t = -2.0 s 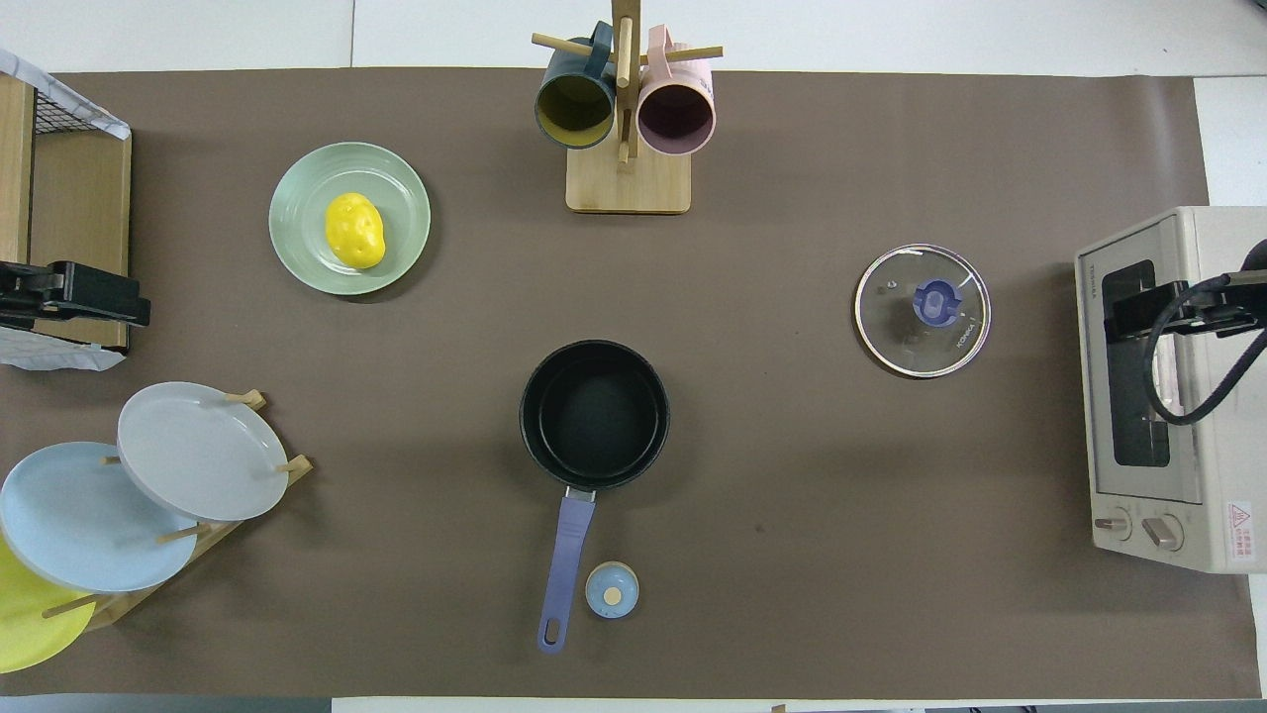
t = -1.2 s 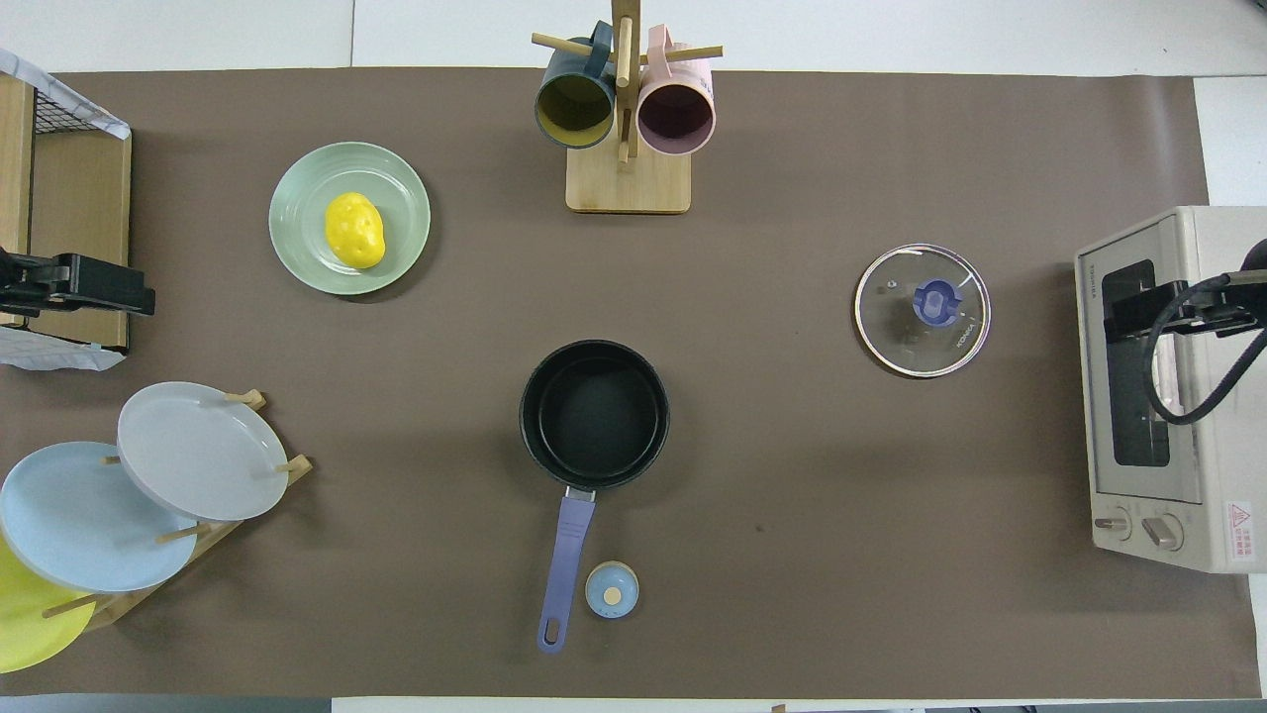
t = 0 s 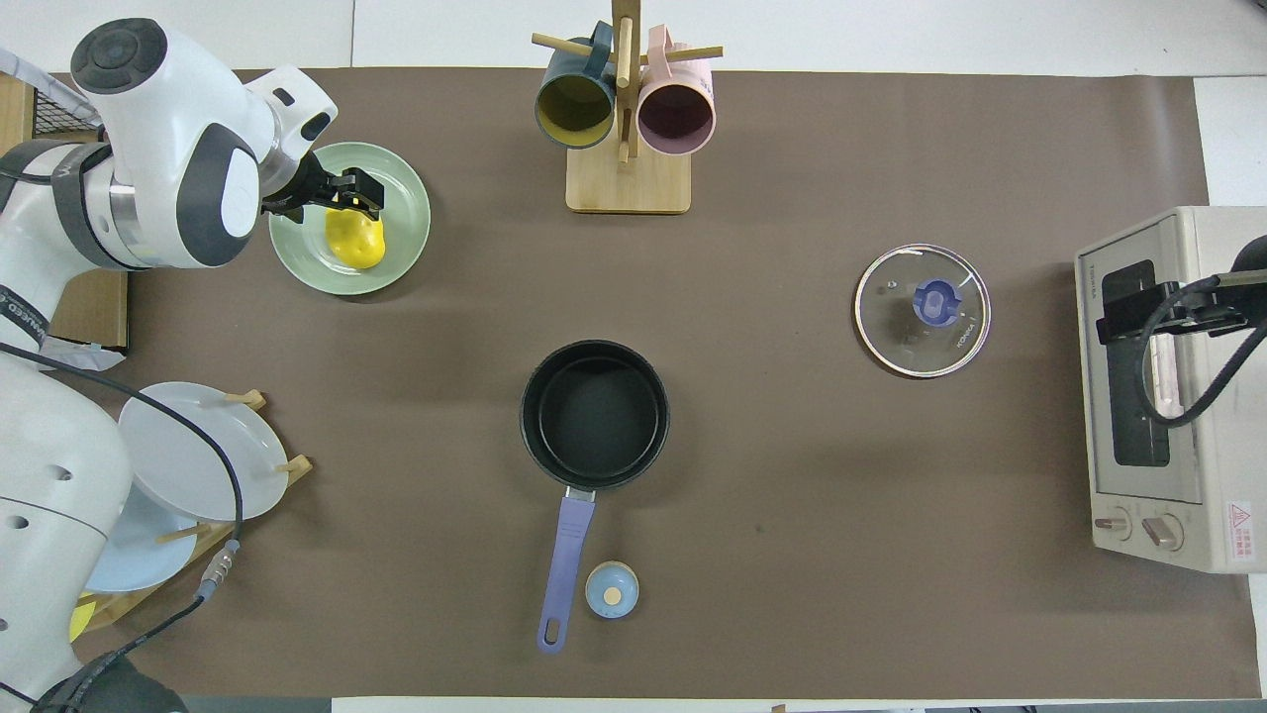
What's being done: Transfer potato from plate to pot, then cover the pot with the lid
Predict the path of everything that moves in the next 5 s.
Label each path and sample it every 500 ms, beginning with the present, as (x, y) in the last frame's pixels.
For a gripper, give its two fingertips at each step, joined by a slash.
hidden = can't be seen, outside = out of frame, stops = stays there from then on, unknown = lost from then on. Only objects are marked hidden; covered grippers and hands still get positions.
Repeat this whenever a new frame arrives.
yellow potato: (354, 230) (354, 230) (354, 230) (330, 230) (439, 311) (552, 396) (585, 419) (592, 420) (596, 426) hidden hidden
glass lid with blue knob: (923, 311) (923, 311) (923, 311) (923, 311) (923, 311) (923, 311) (923, 313) (925, 305) (941, 310) (914, 317) (846, 318)
robot's left gripper: (370, 209)/(300, 213) (375, 218)/(306, 224) (373, 222)/(319, 226) (354, 204)/(301, 208) (460, 301)/(396, 303) (585, 396)/(530, 392) (597, 402)/(546, 398) (609, 408)/(560, 403) (617, 419)/(569, 413) (618, 420)/(571, 411) (604, 392)/(527, 382)
robot's right gripper: (1207, 324)/(1105, 332) (1070, 286)/(985, 303) (969, 293)/(898, 311) (958, 298)/(891, 318) (970, 291)/(903, 311) (965, 298)/(908, 314) (957, 300)/(911, 313) (965, 287)/(915, 303) (987, 288)/(928, 307) (965, 297)/(906, 316) (949, 299)/(892, 318)

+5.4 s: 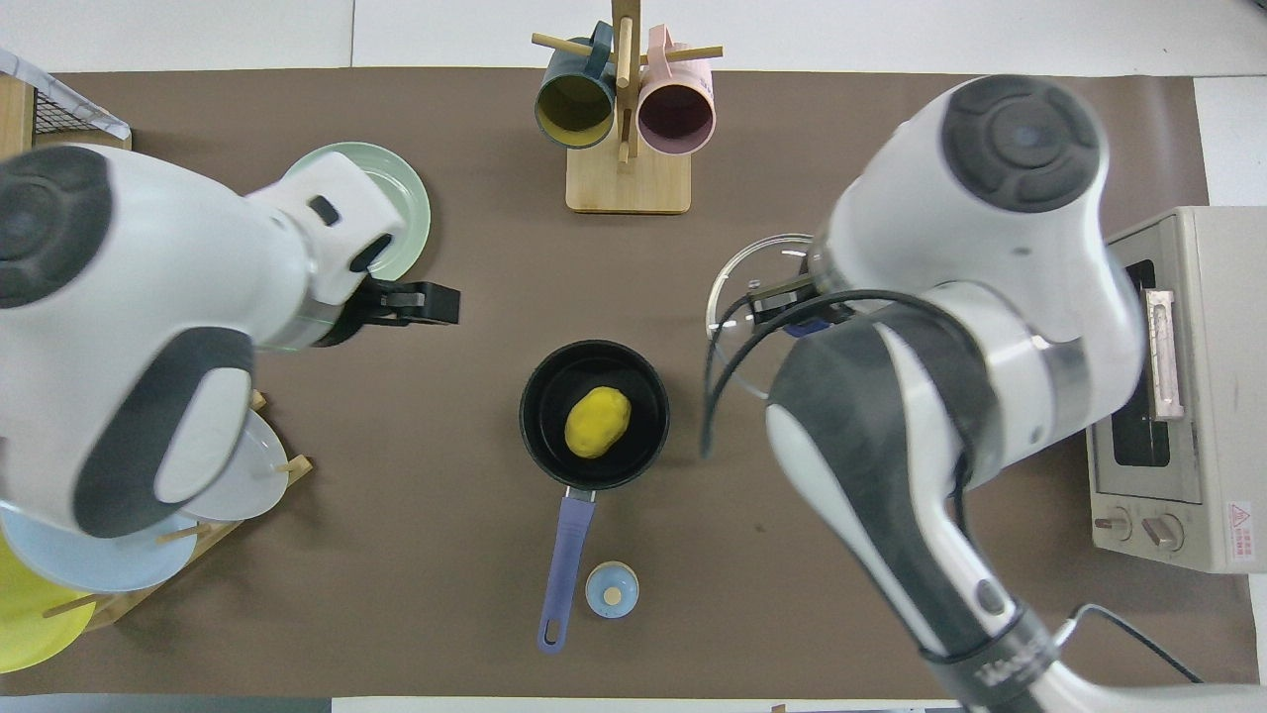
glass lid with blue knob: (794, 319) hidden hidden (598, 398) (595, 404) (595, 410) stops
robot's left gripper: (439, 308)/(345, 307) (187, 314)/(87, 312) (183, 333)/(83, 328) (144, 334)/(39, 331) stops
robot's right gripper: (833, 305)/(773, 321) (617, 369)/(561, 380) (617, 379)/(561, 388) (620, 393)/(566, 400) (621, 400)/(567, 407) (616, 412)/(562, 418) (620, 414)/(567, 421) (629, 413)/(559, 421) (638, 397)/(556, 405) (779, 291)/(682, 299) (1023, 247)/(916, 257)

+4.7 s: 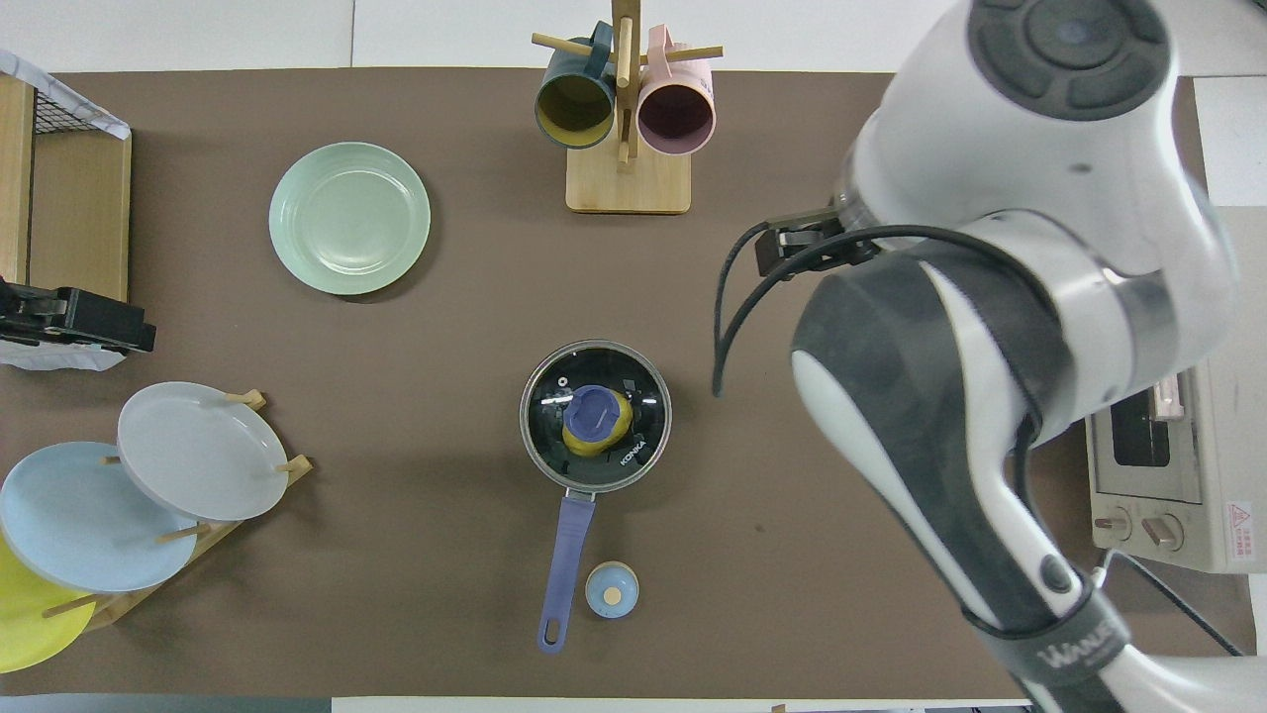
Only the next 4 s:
robot's right gripper: (892, 255)/(792, 268) (1060, 259)/(950, 266) (1096, 304)/(993, 316) (1129, 305)/(1024, 316) (1143, 307)/(1037, 316) (1156, 305)/(1049, 312) (1166, 307)/(1058, 314) (1193, 308)/(1083, 312) (1225, 309)/(1115, 311)

